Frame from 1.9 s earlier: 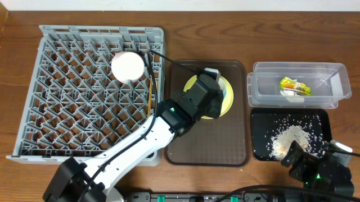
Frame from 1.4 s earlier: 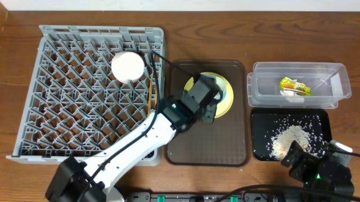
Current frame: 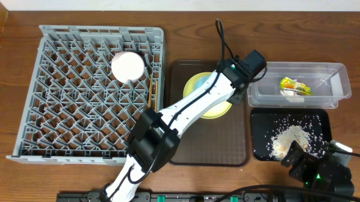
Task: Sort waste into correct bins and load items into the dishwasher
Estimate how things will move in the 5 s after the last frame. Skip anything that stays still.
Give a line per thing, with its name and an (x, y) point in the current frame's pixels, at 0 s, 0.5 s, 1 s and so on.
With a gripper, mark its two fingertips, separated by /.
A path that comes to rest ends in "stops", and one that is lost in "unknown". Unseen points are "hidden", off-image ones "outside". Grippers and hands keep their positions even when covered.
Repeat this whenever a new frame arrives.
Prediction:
white cup: hidden hidden (205, 80) (173, 80) (146, 87) (142, 91) (141, 89) (142, 91) (143, 96) (136, 101) (129, 102)
robot's left gripper: (221, 90)/(228, 93) (218, 92)/(224, 95) (213, 91)/(214, 91) (185, 71)/(187, 71) (146, 91)/(147, 91) (133, 84)/(133, 84) (136, 83)/(136, 82) (141, 85)/(141, 84) (142, 91)/(142, 90) (132, 94)/(134, 89) (111, 92)/(121, 84)

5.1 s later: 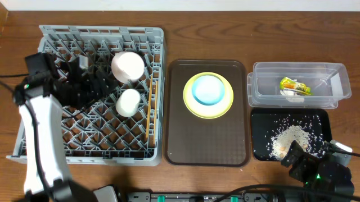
robot's left gripper: (105, 92)/(116, 84) (122, 92)/(125, 90) (123, 97)/(124, 96) (124, 96)/(125, 95) (132, 92)/(156, 88) (201, 101)/(213, 105) (206, 91)/(224, 96) (221, 92)/(230, 95) (217, 99)/(218, 99) stops

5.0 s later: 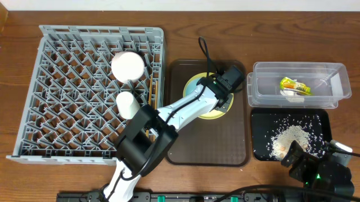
light blue bowl: (202, 92) (168, 101) (140, 109) (134, 116) (130, 119) (120, 125) (118, 129) (117, 133) (116, 136) stops
robot's left gripper: (215, 99)/(216, 100) (195, 92)/(196, 92) (147, 106)/(148, 106) (136, 109)/(136, 109) (126, 113)/(127, 113) (115, 121)/(117, 116) (99, 134)/(102, 113) (106, 126)/(117, 117) (111, 132)/(112, 131) (113, 136)/(114, 135) (103, 133)/(104, 132)

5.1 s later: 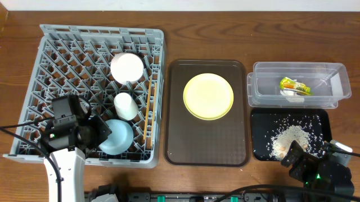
yellow plate: (208, 97) (208, 97) (208, 97) (208, 97) (208, 97) (206, 96) (202, 97) (202, 101) (204, 104) (205, 105) (211, 113)
robot's left gripper: (101, 133)/(102, 133) (121, 106)/(123, 105) (198, 98)/(210, 100) (225, 100)/(240, 106) (220, 97)/(236, 105) (221, 102)/(226, 105) (224, 108)/(225, 109) (216, 89)/(217, 89) (187, 95)/(203, 97) (208, 116)/(209, 116) (233, 132)/(234, 132)

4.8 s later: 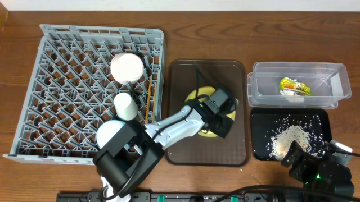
yellow plate: (210, 112) (213, 116) (213, 116) (213, 116) (214, 114) (204, 106) (171, 83) (130, 84) (172, 97) (194, 105) (206, 109)
robot's left gripper: (225, 127)/(226, 128) (216, 117)/(225, 121) (187, 101)/(204, 107) (184, 109)/(199, 114) (194, 107)/(195, 108) (188, 103)/(189, 103) (147, 77)/(148, 78) (127, 64)/(128, 64) (136, 64)/(140, 65) (185, 93)/(199, 99) (186, 99)/(202, 105)

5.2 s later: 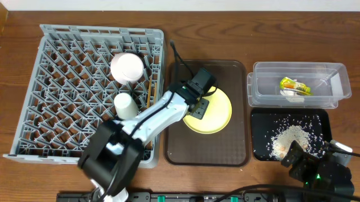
yellow plate: (206, 109) (209, 111) (226, 120) (202, 103) (168, 80) (153, 76) (141, 74) (144, 79) stops
robot's left gripper: (184, 102)/(199, 109) (186, 106)/(197, 110) (204, 110)/(205, 111) (185, 100)/(186, 101) (135, 69)/(136, 69) (112, 57)/(113, 57) (130, 63)/(131, 63) (130, 69)/(136, 71) (119, 69)/(149, 73) (81, 85)/(112, 73) (88, 92)/(117, 80)

